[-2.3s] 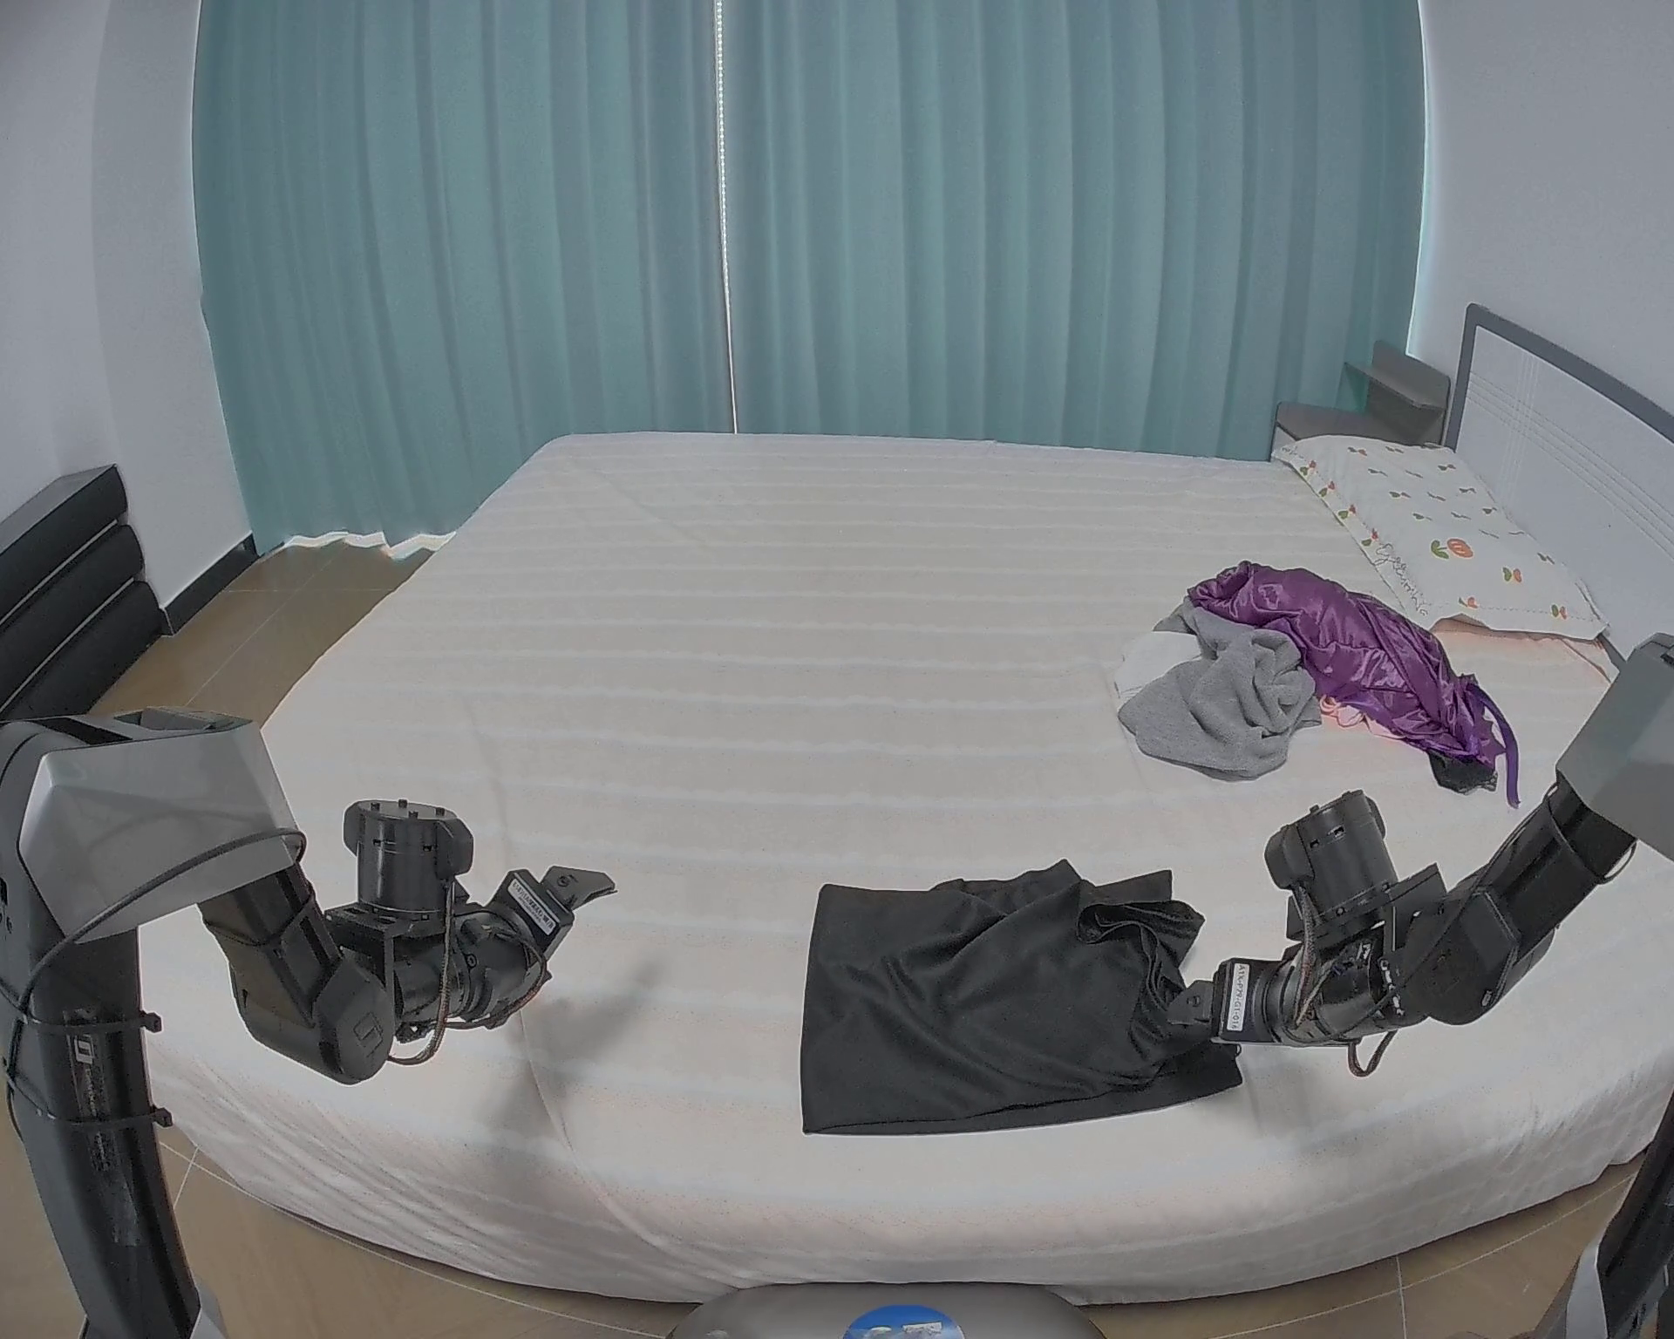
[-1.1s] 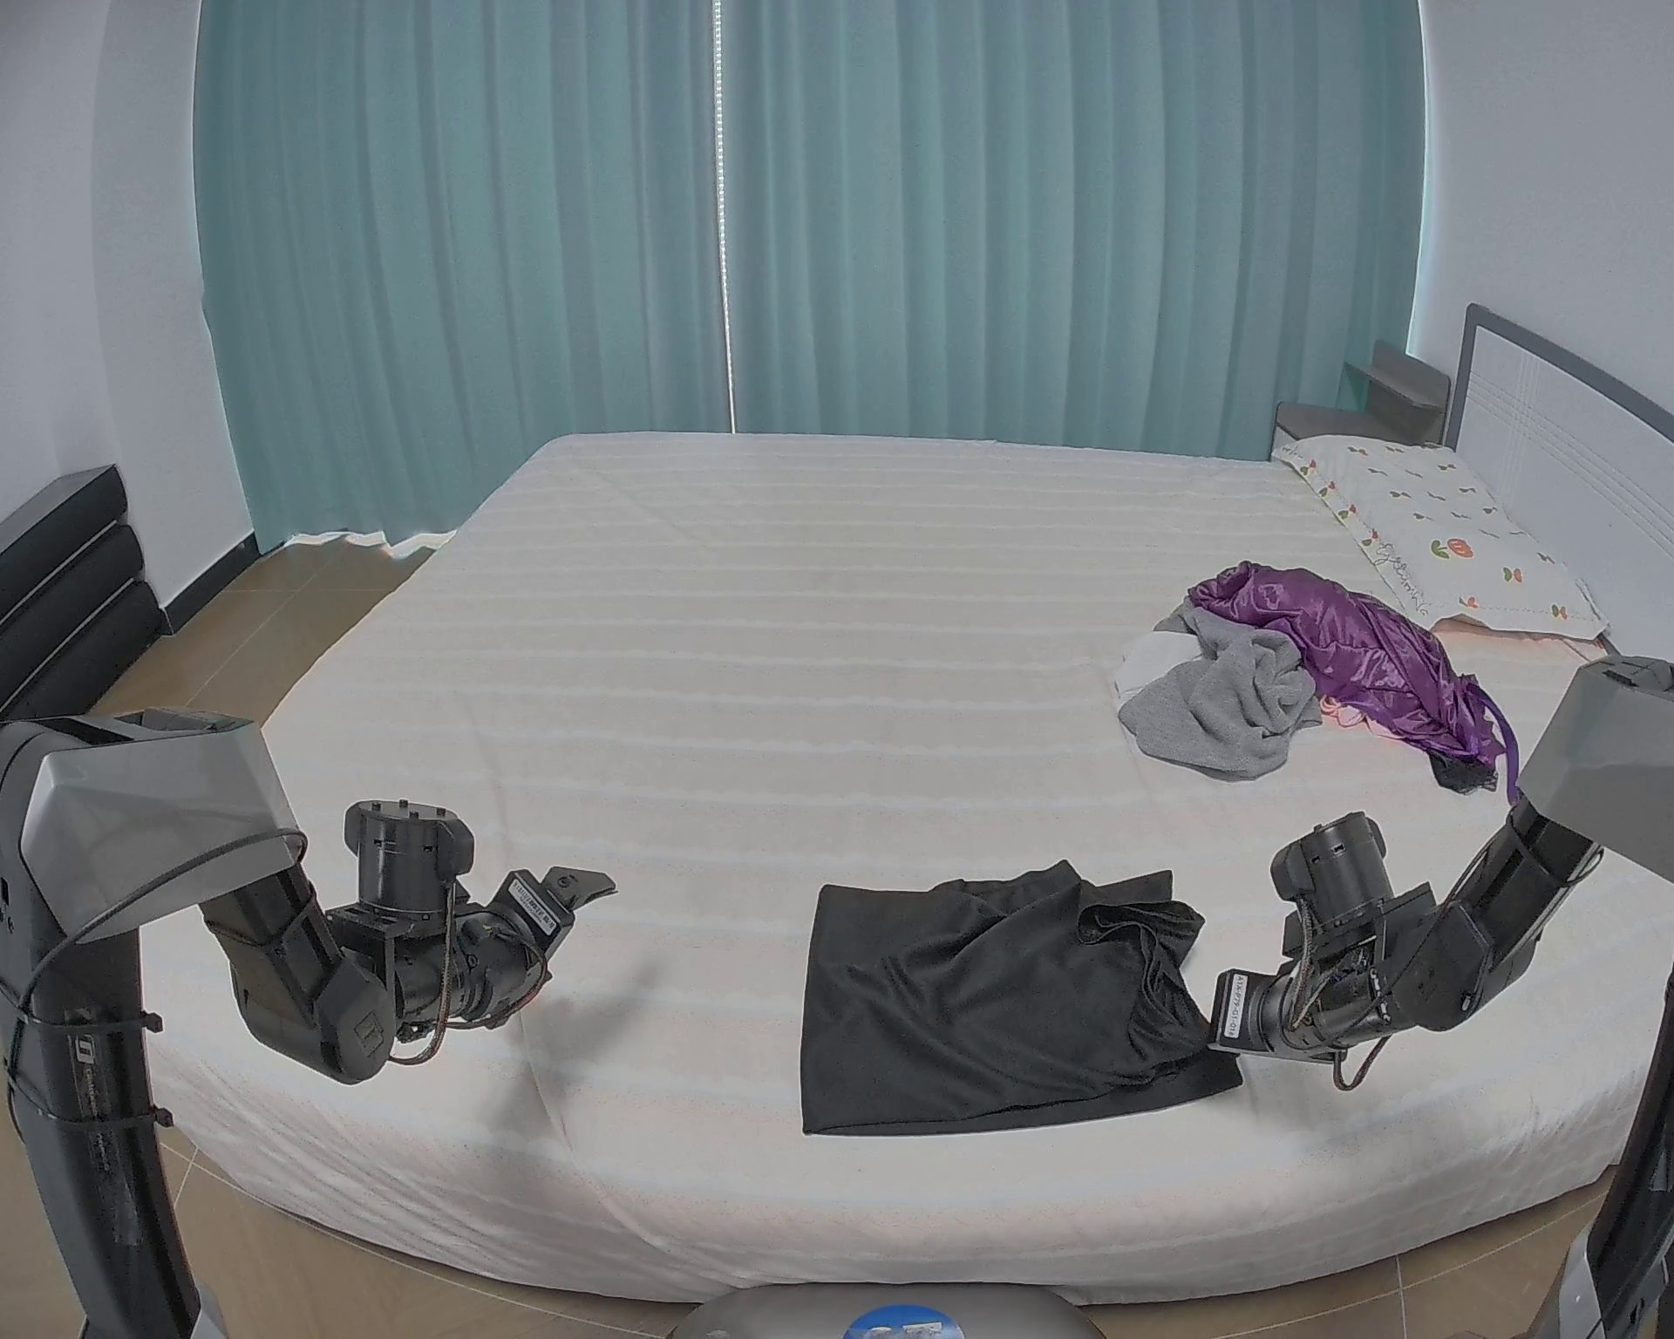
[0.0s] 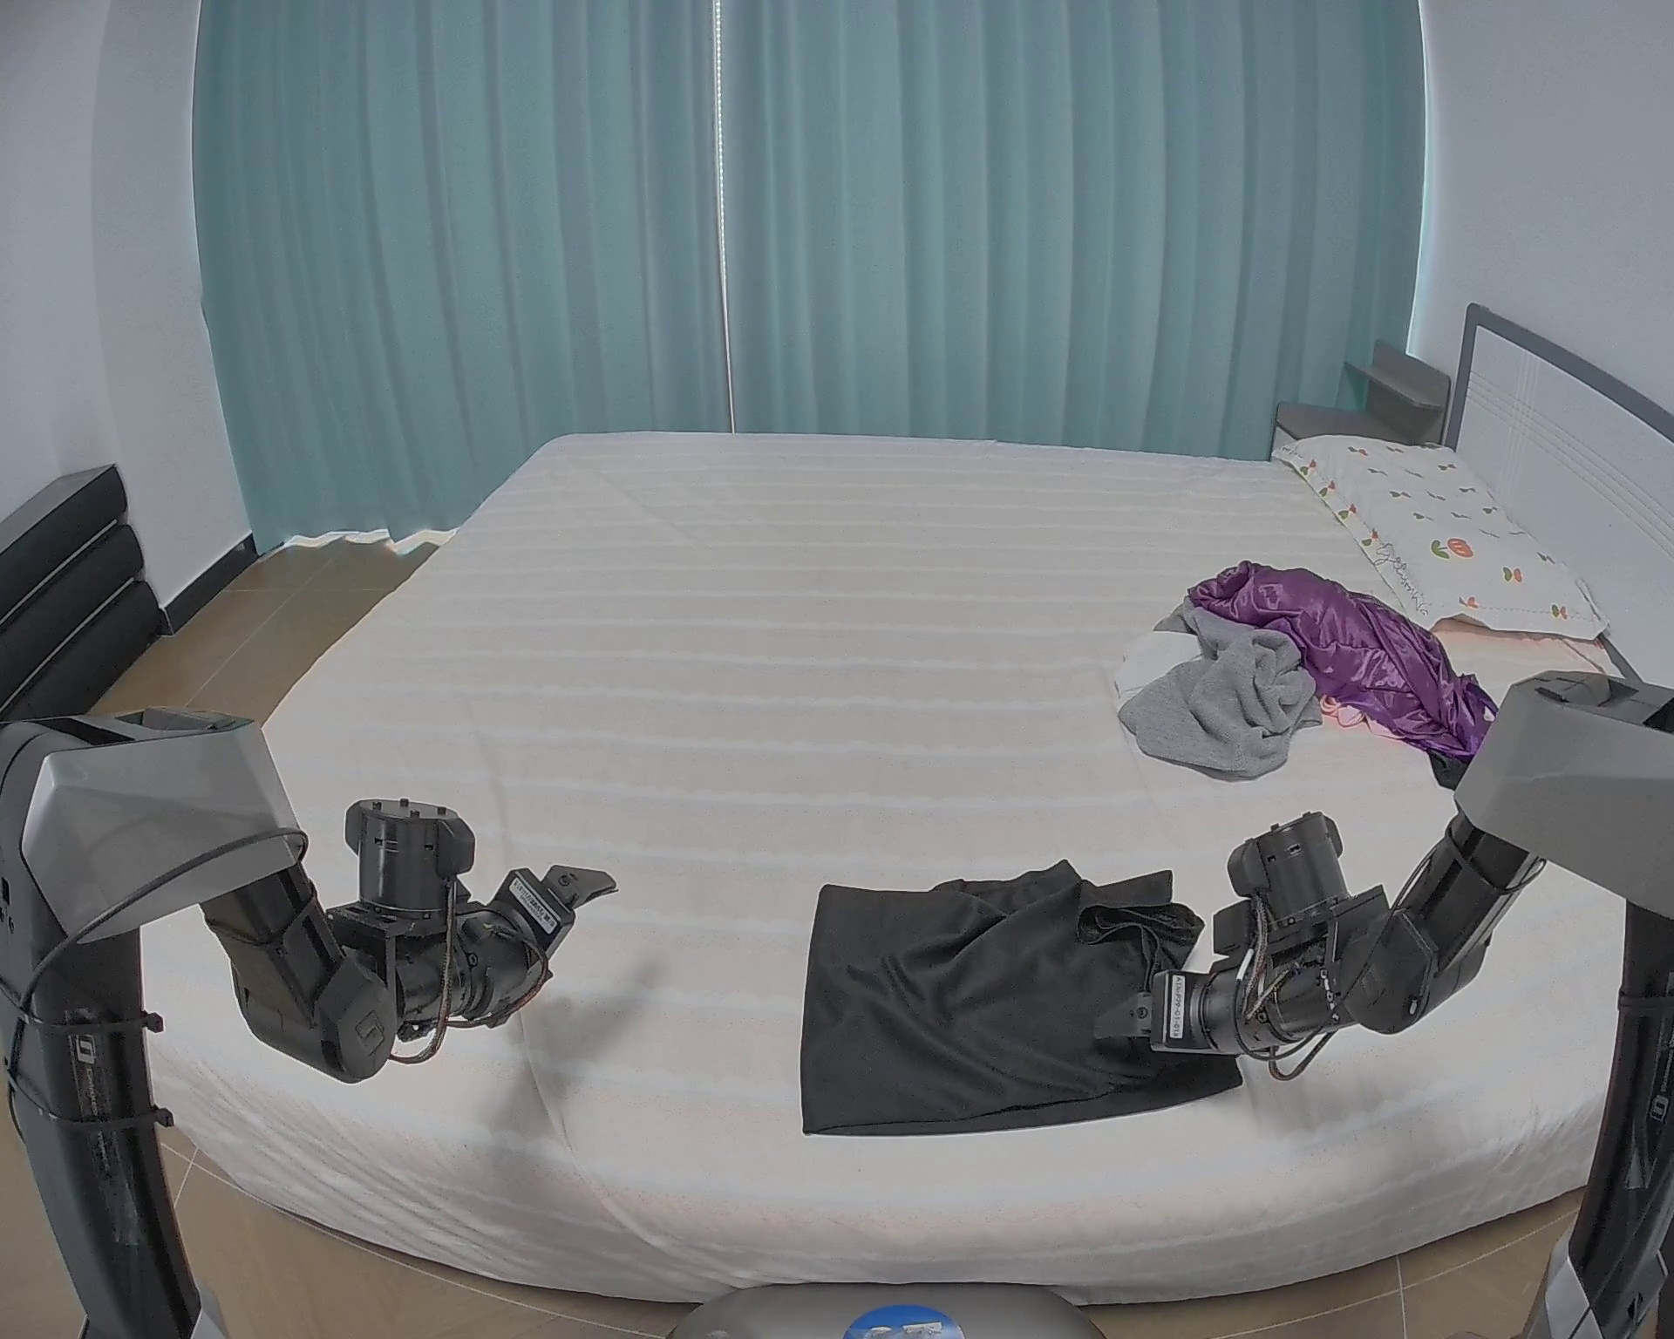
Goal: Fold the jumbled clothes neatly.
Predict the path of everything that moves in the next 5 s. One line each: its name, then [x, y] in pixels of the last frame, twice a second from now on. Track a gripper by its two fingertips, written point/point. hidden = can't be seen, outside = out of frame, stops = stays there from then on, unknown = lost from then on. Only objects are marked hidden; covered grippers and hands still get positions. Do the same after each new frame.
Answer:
robot's left gripper: [547, 966]/[608, 881] [547, 967]/[608, 882] [548, 967]/[609, 882] [547, 967]/[608, 882] [547, 967]/[608, 882] [548, 967]/[609, 882] [547, 967]/[608, 882] [548, 967]/[609, 882] [553, 950]/[620, 870] [659, 895]/[738, 822] [776, 900]/[866, 842]
robot's right gripper: [1101, 1028]/[1188, 1035] [1195, 1051]/[1201, 1052] [1181, 1046]/[1247, 1054] [1088, 920]/[1182, 963] [1038, 898]/[1133, 941] [1140, 858]/[1222, 909] [1120, 834]/[1200, 889] [1112, 856]/[1192, 908] [1174, 867]/[1178, 870] [1202, 867]/[1206, 871] [1203, 874]/[1207, 878]

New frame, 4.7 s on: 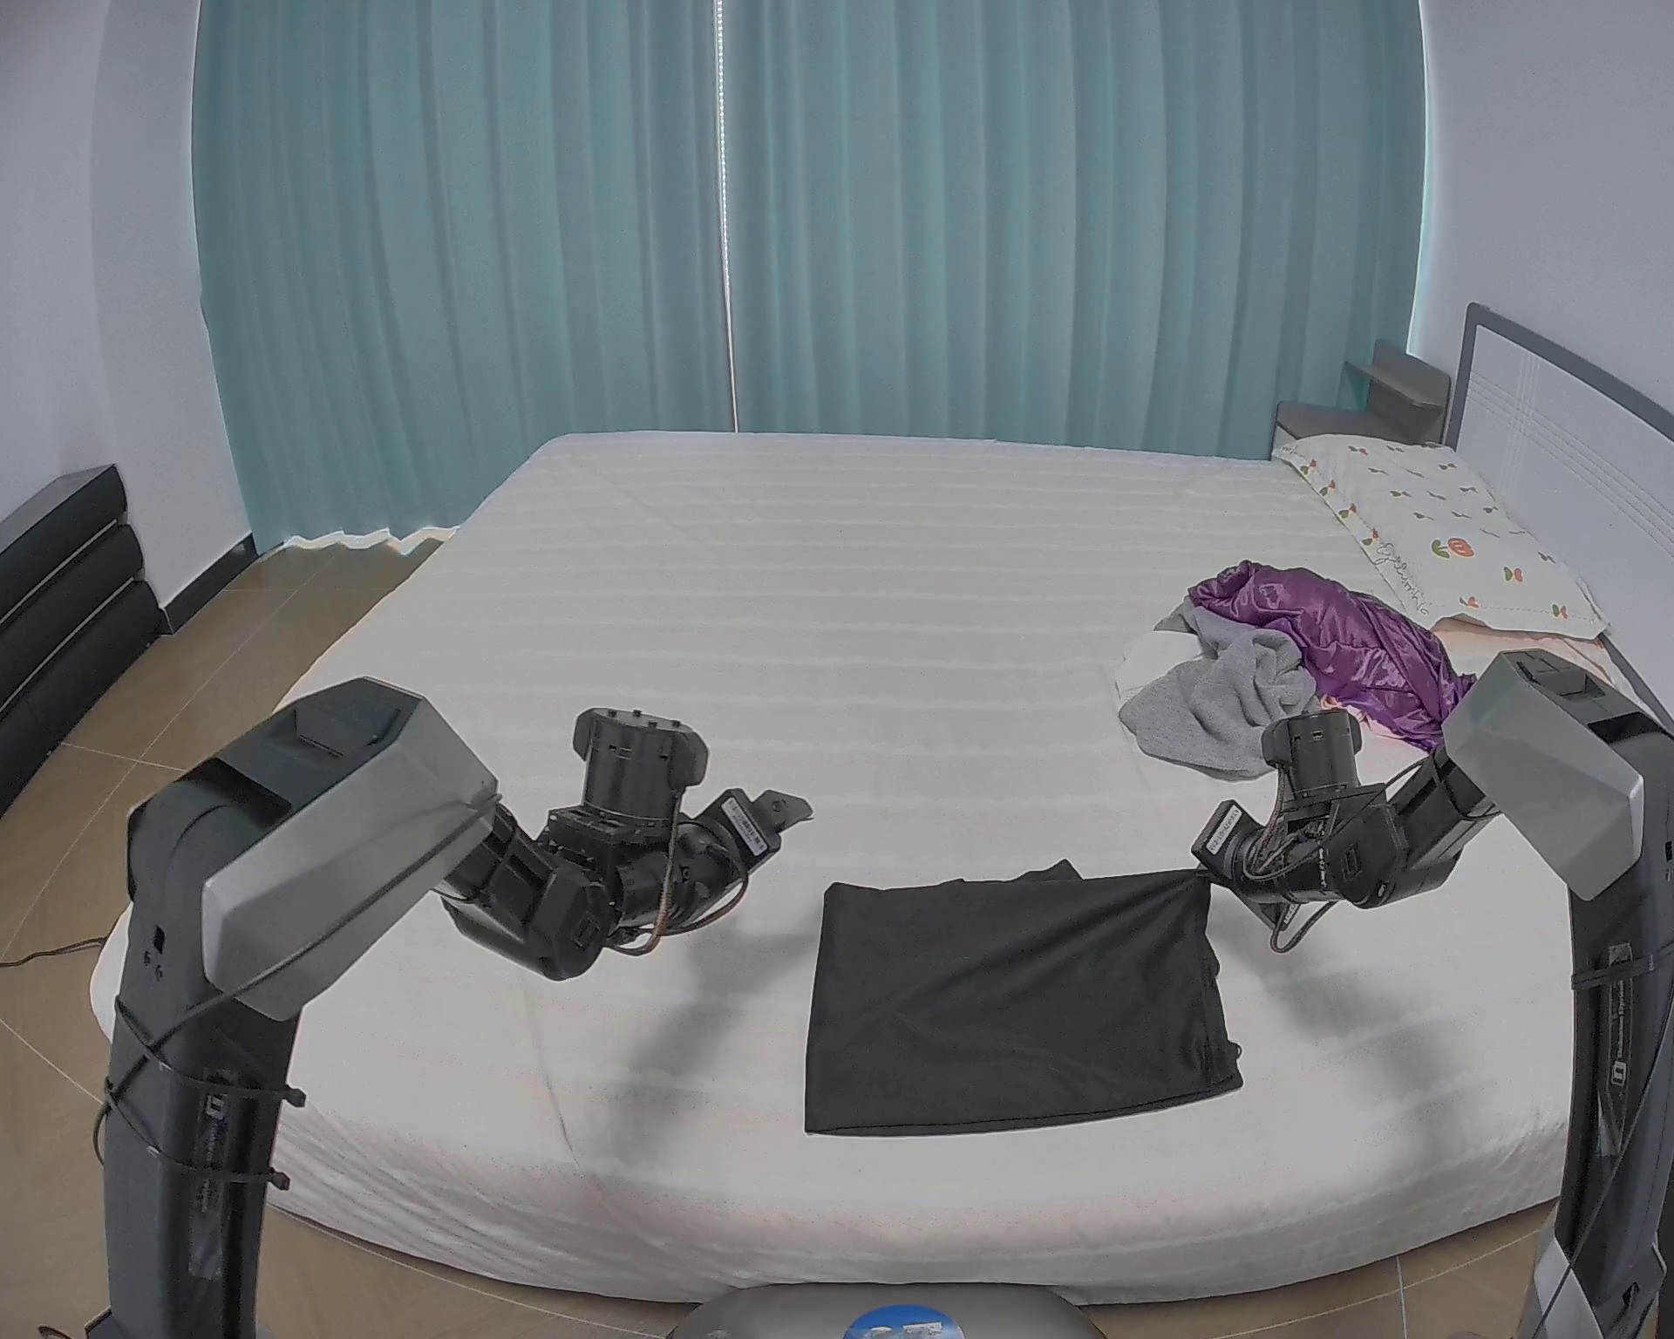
robot's left gripper: [716, 878]/[799, 809] [795, 897]/[884, 842] [824, 888]/[856, 869] [802, 871]/[807, 868] [773, 891]/[831, 847] [710, 923]/[791, 851] [635, 950]/[714, 868] [617, 942]/[694, 858] [616, 943]/[693, 858] [615, 950]/[692, 866] [619, 972]/[695, 885]
robot's right gripper: [1205, 871]/[1209, 874] [1202, 865]/[1206, 868] [1195, 858]/[1199, 862] [1195, 851]/[1198, 854] [1162, 827]/[1207, 871] [1152, 906]/[1221, 961] [1150, 1010]/[1221, 1034] [1206, 1054]/[1210, 1055] [1221, 1053]/[1225, 1054] [1200, 1025]/[1270, 1055] [1217, 969]/[1272, 1027]

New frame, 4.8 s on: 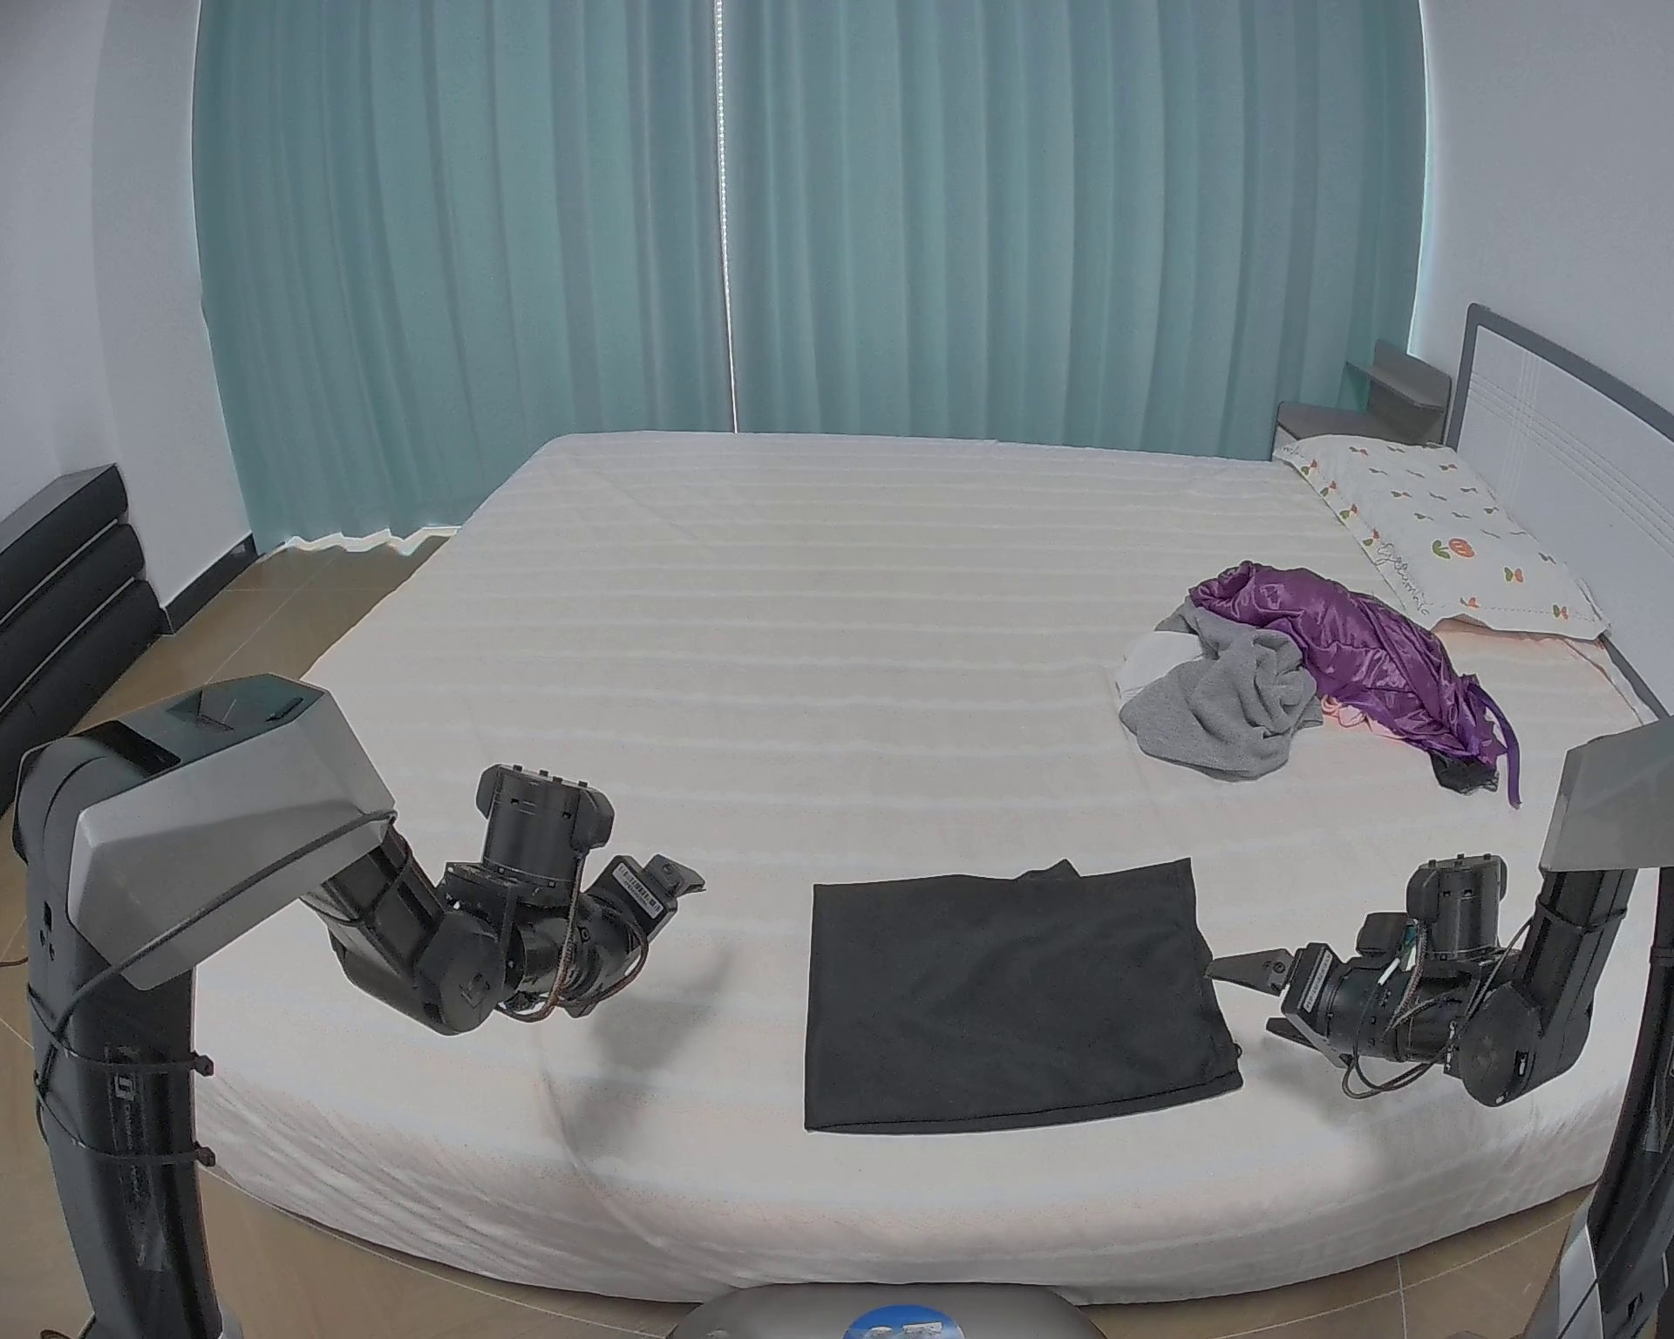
black trousers: [1012, 999] [960, 1002] [946, 1005] [932, 1008] [923, 1009] [921, 1009] [919, 1009] [916, 1009] [899, 1009] [874, 1009] [868, 1011]
robot's left gripper: [620, 967]/[695, 881] [627, 975]/[705, 889] [673, 991]/[776, 939] [684, 993]/[792, 957] [730, 981]/[768, 968] [738, 979]/[744, 976] [729, 961]/[735, 958] [724, 965]/[730, 962] [692, 952]/[697, 948] [662, 950]/[667, 946] [650, 953]/[656, 949]

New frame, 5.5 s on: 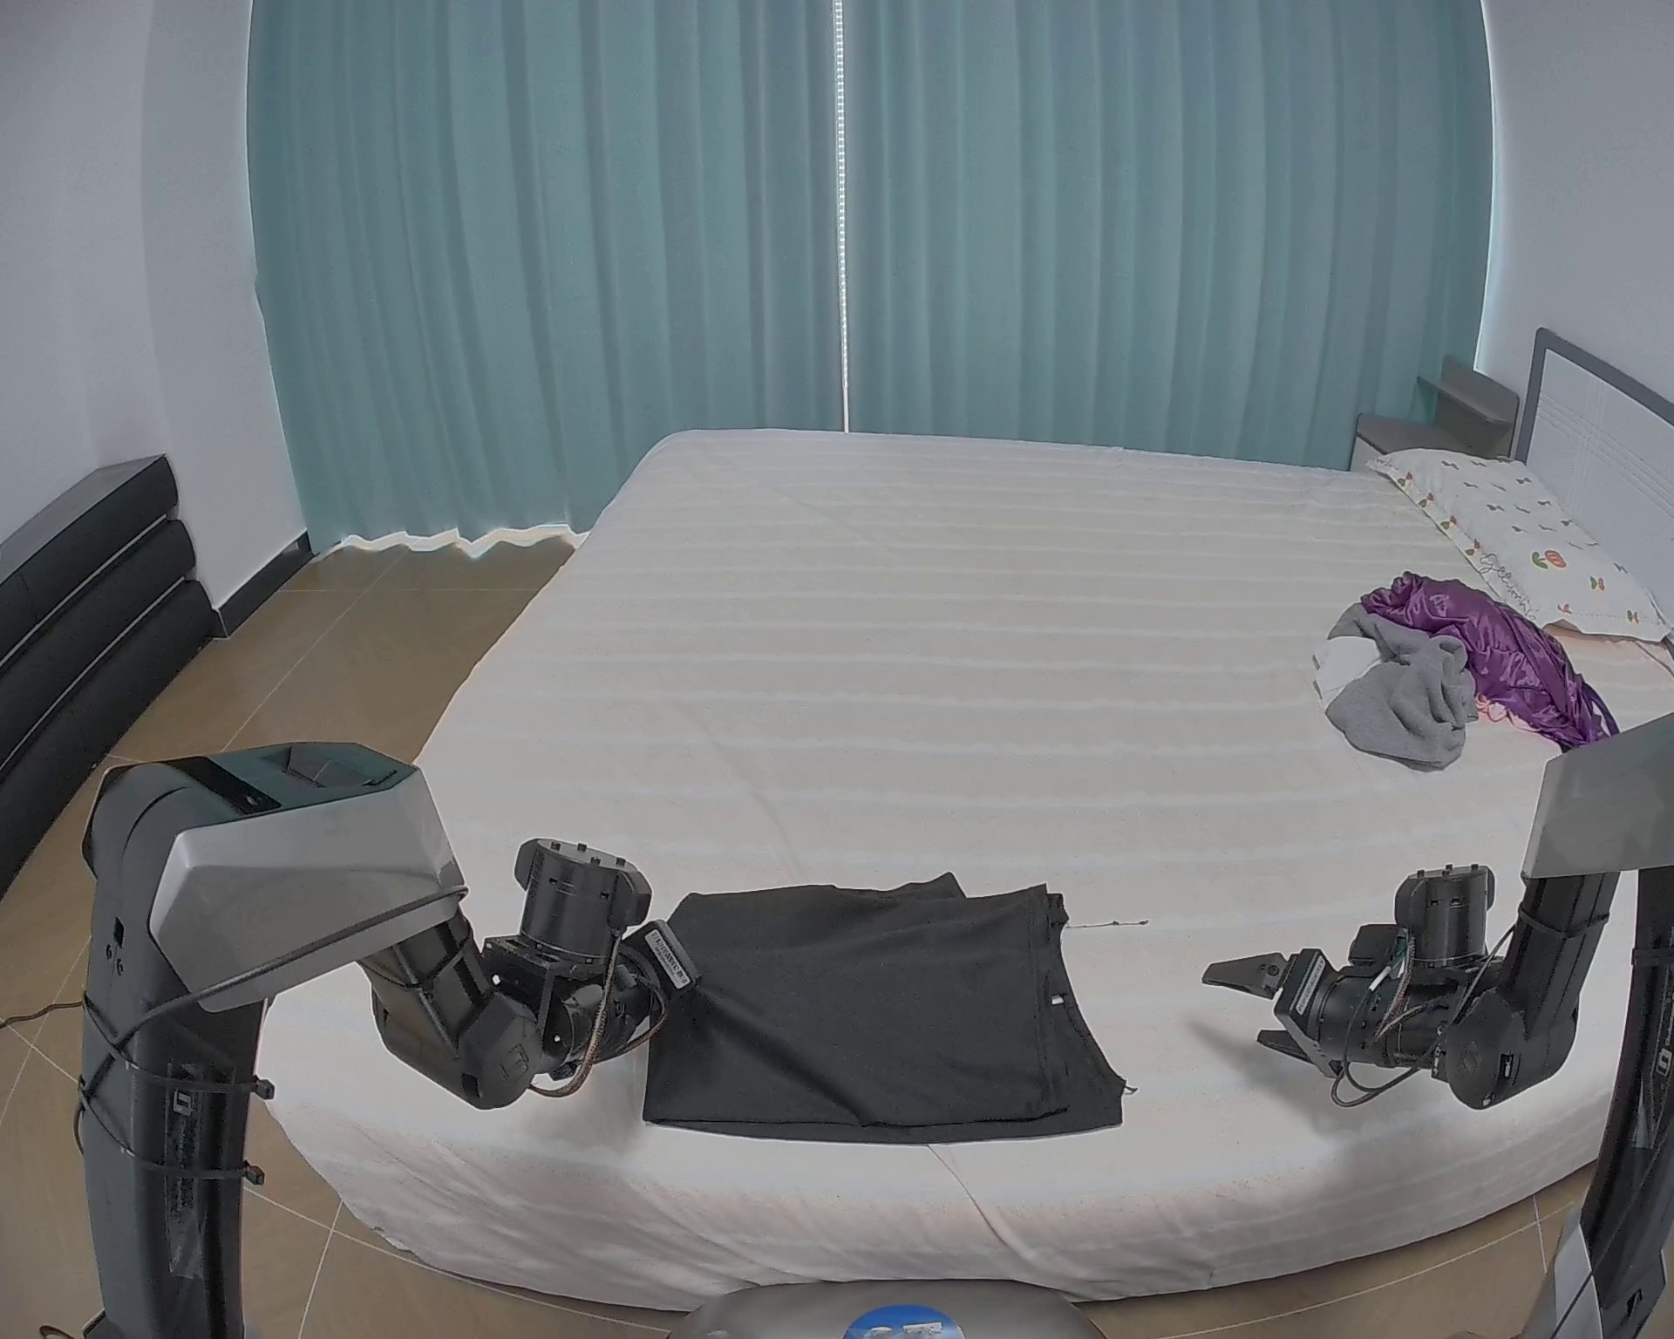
robot's left gripper: [653, 966]/[658, 963] [629, 985]/[689, 944] [606, 971]/[691, 902] [512, 814]/[586, 721] [283, 661]/[362, 549] outside/[10, 650] outside outside [7, 1048]/[118, 1114] [70, 1111]/[180, 1164] [75, 1114]/[190, 1173]
robot's right gripper: [1212, 974]/[1265, 1034] [1212, 974]/[1266, 1034] [1213, 971]/[1266, 1033] [1258, 833]/[1303, 913] [1450, 696]/[1492, 753] [1554, 921]/[1608, 891] [1654, 1040]/outside outside [1647, 1058]/outside [1586, 1111]/[1669, 1056] [1561, 1137]/[1652, 1076]

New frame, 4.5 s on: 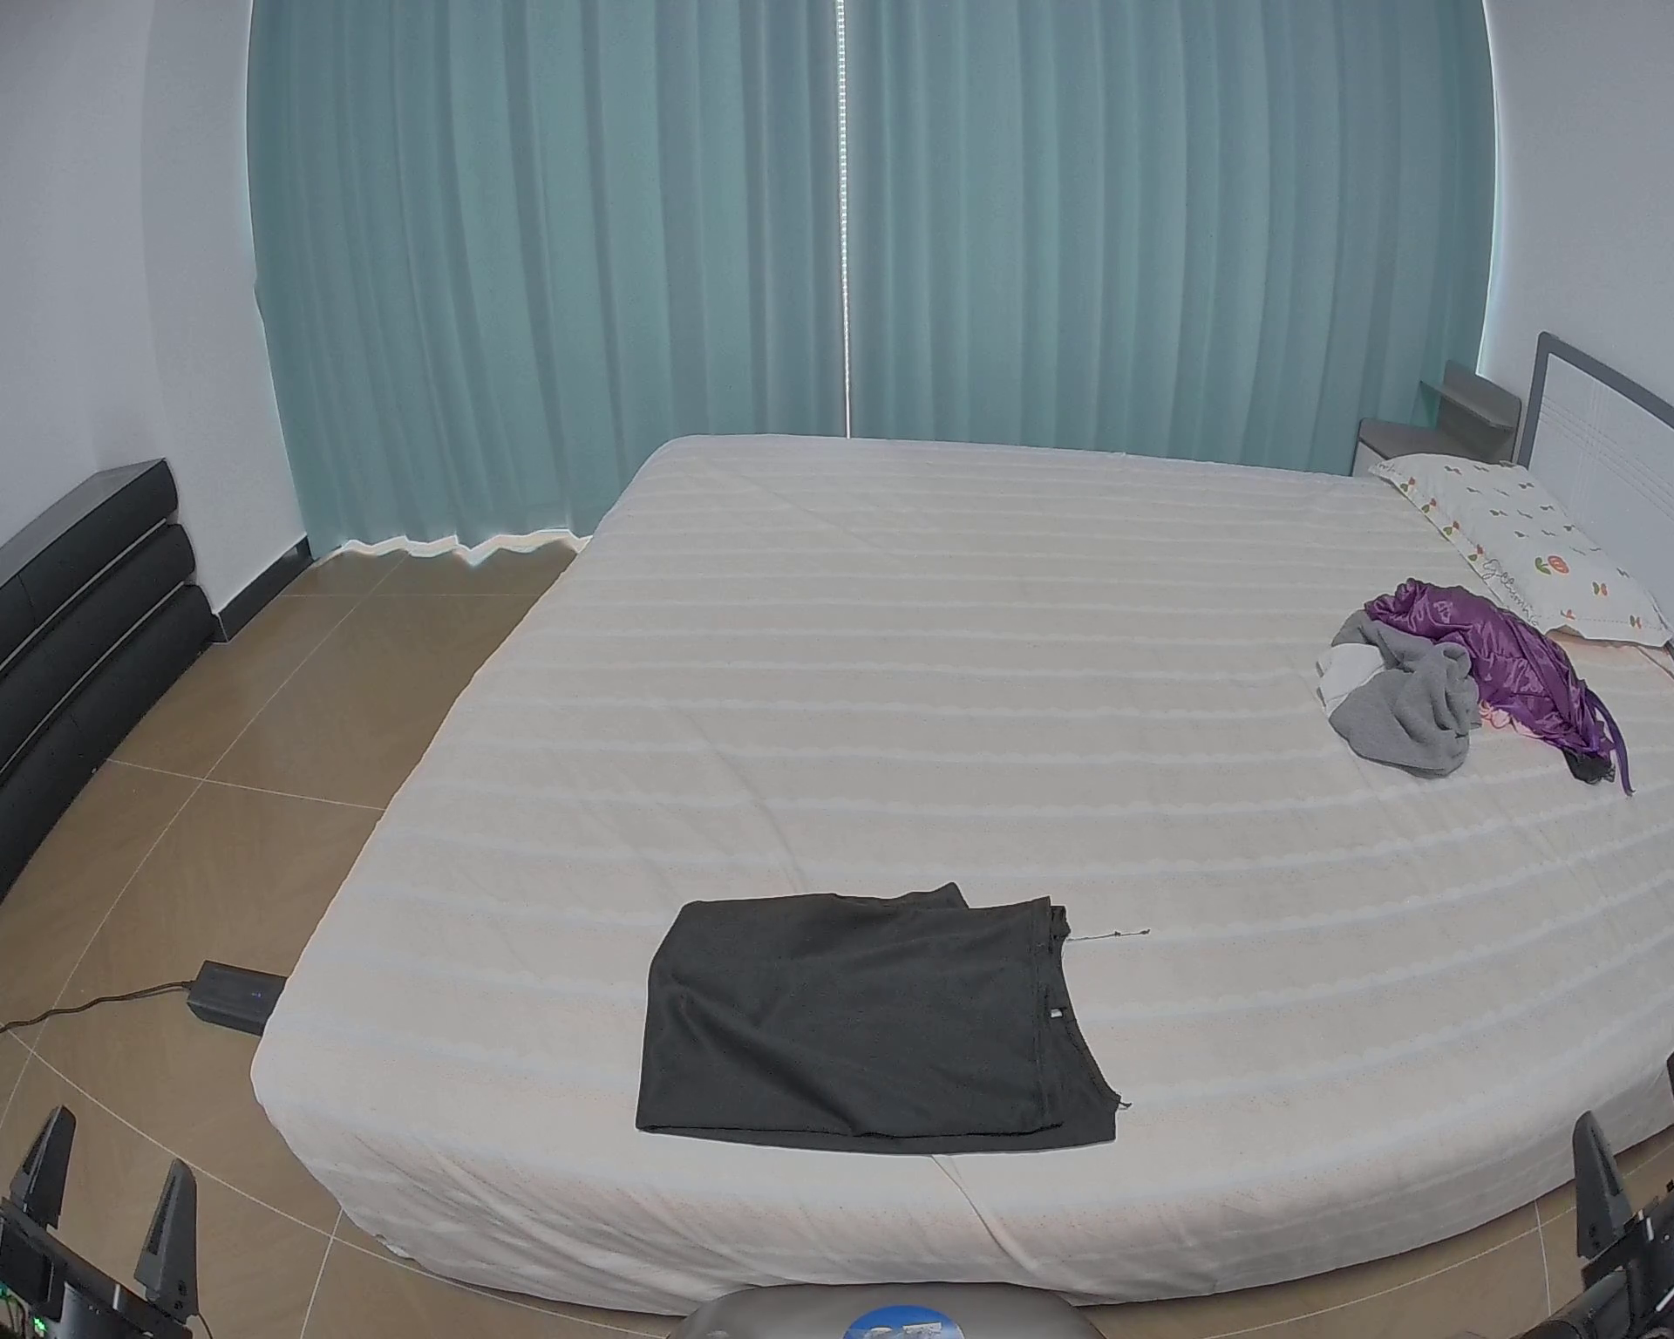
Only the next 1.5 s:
robot's right gripper: [1586, 1111]/[1669, 1056] [1561, 1137]/[1652, 1076] stops

